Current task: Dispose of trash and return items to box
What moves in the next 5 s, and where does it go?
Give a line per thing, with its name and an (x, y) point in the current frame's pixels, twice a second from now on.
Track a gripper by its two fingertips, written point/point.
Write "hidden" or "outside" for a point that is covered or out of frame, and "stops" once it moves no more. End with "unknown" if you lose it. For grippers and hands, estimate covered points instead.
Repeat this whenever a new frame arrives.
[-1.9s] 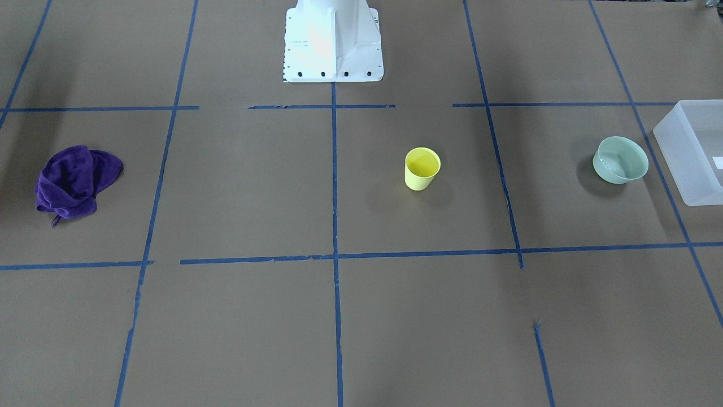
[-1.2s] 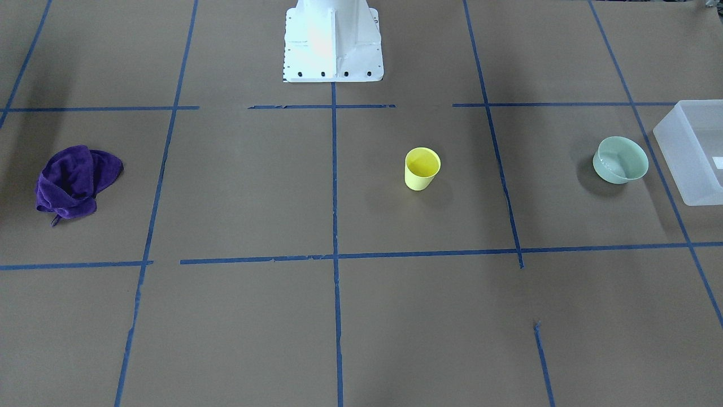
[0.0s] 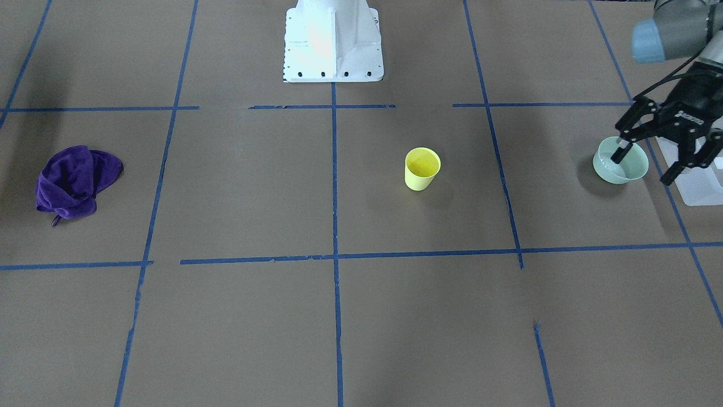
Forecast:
yellow cup: (421, 168) (421, 168) (422, 168) (425, 166) (427, 164) hidden hidden hidden hidden (709, 122) (708, 126)
robot's left gripper: (658, 184)/(612, 164) (539, 166)/(498, 156) (465, 155)/(432, 157) (446, 160)/(428, 163) (452, 162)/(451, 162) (574, 164)/(573, 164) outside outside outside outside outside/(708, 117)
robot's right gripper: outside outside outside outside outside outside (0, 154)/outside (35, 158)/outside (36, 165)/outside stops

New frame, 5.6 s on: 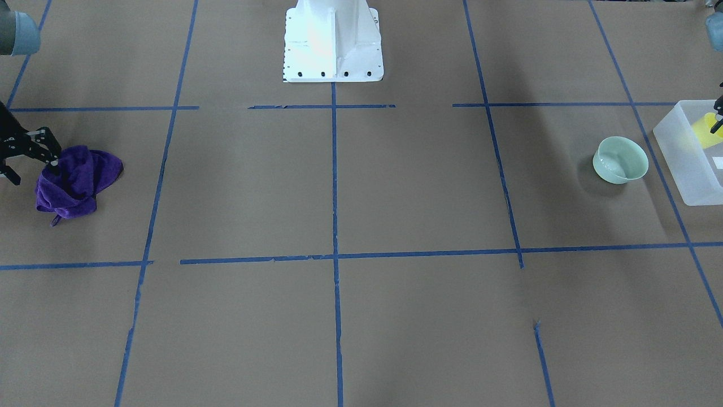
purple cloth: (76, 181) (75, 181) (59, 182) hidden hidden hidden hidden hidden hidden hidden hidden
robot's left gripper: outside/(713, 133) outside/(719, 138) outside/(722, 144) outside/(710, 149) (722, 169)/(672, 155) (710, 173)/(661, 158) (678, 178)/(634, 167) (640, 175)/(605, 165) (627, 166)/(594, 158) (613, 166)/(587, 160) (604, 163)/(603, 162)
robot's right gripper: (58, 174)/(20, 183) (54, 185)/(46, 187) (19, 186)/(18, 187) outside outside outside outside outside outside stops

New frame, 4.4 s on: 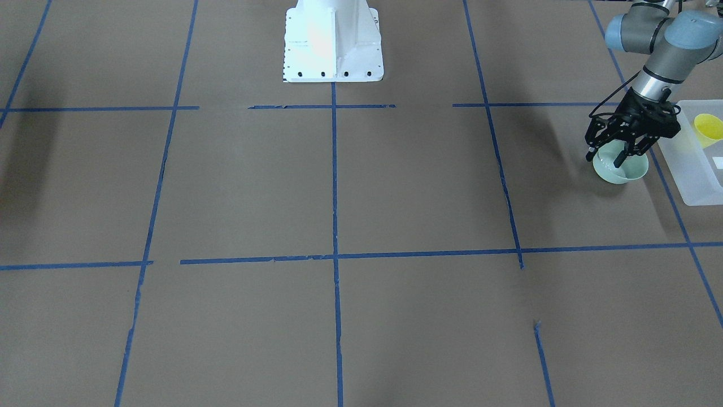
pale green bowl: (620, 161) (625, 169) (624, 165) hidden hidden hidden hidden hidden (721, 163) stops
robot's left gripper: (616, 166)/(587, 159) (603, 164)/(601, 164) (601, 151)/(600, 151) (658, 147)/(656, 147) outside outside outside outside outside/(696, 127) (722, 121)/(682, 104) outside/(700, 103)

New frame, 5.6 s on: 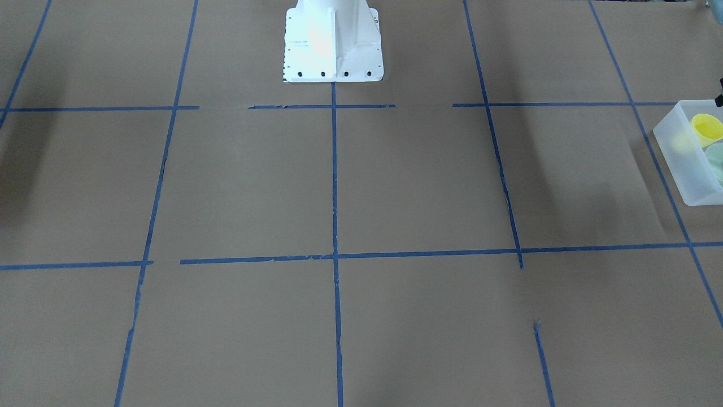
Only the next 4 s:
robot's left gripper: outside/(719, 104) outside outside outside outside stops

